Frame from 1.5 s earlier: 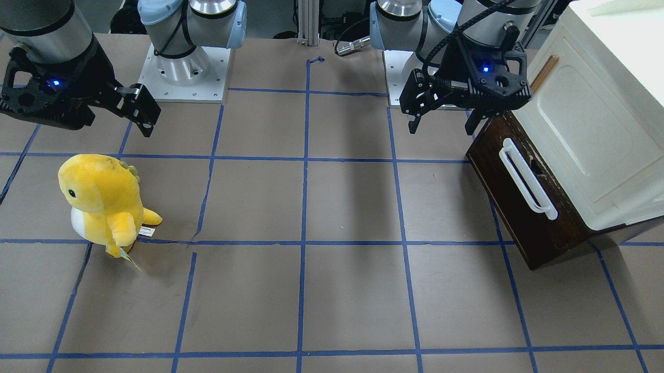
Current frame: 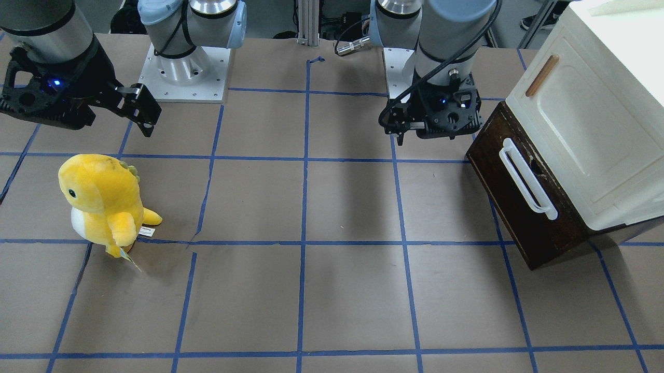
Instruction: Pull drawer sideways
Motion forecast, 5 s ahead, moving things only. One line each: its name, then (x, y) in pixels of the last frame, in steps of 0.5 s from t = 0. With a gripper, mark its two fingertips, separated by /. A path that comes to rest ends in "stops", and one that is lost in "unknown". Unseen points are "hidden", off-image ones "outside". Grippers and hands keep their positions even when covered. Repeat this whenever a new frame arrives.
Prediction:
dark brown drawer with white handle: (574, 173) (574, 173) (574, 173) (574, 173) (574, 173) (574, 173) (572, 173) (571, 174) (569, 174) (561, 176) (552, 177)
robot's left gripper: (449, 137)/(402, 143) (473, 147)/(433, 160) (508, 151)/(472, 166) (525, 161)/(492, 175) (527, 168)/(501, 178) (527, 169)/(507, 176) (524, 170)/(513, 174) (522, 171)/(515, 174) (518, 172)/(510, 175) (509, 174)/(501, 176) (499, 174)/(492, 177)

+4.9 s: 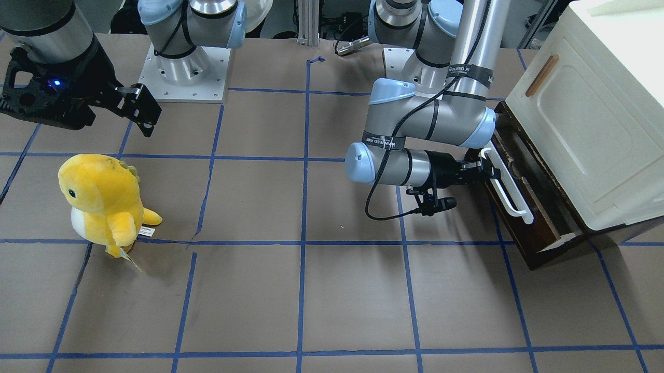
dark brown drawer with white handle: (553, 177) (548, 178) (542, 180) (538, 180) (537, 181) (535, 181) (531, 182) (528, 183) stops
robot's left gripper: (500, 174)/(493, 177) (492, 175)/(485, 177) (486, 175)/(479, 178) (487, 178)/(480, 180) (487, 181)/(480, 183) (482, 180)/(475, 182) (477, 180)/(470, 182) (473, 179)/(466, 181) (478, 174)/(455, 182) (460, 164)/(421, 172) (447, 127)/(398, 134)

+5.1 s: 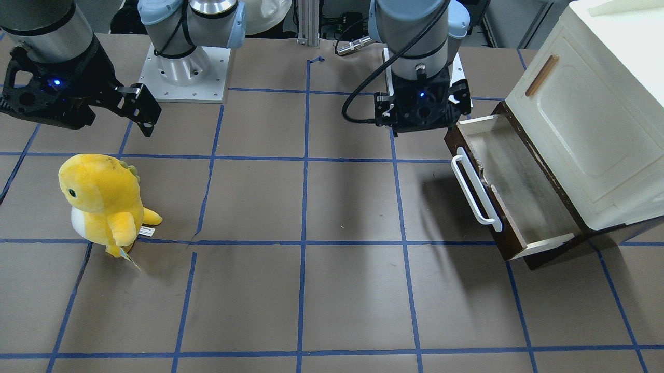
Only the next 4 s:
robot's left gripper: (449, 121)/(399, 127) (464, 93)/(414, 98) (475, 91)/(426, 95) stops

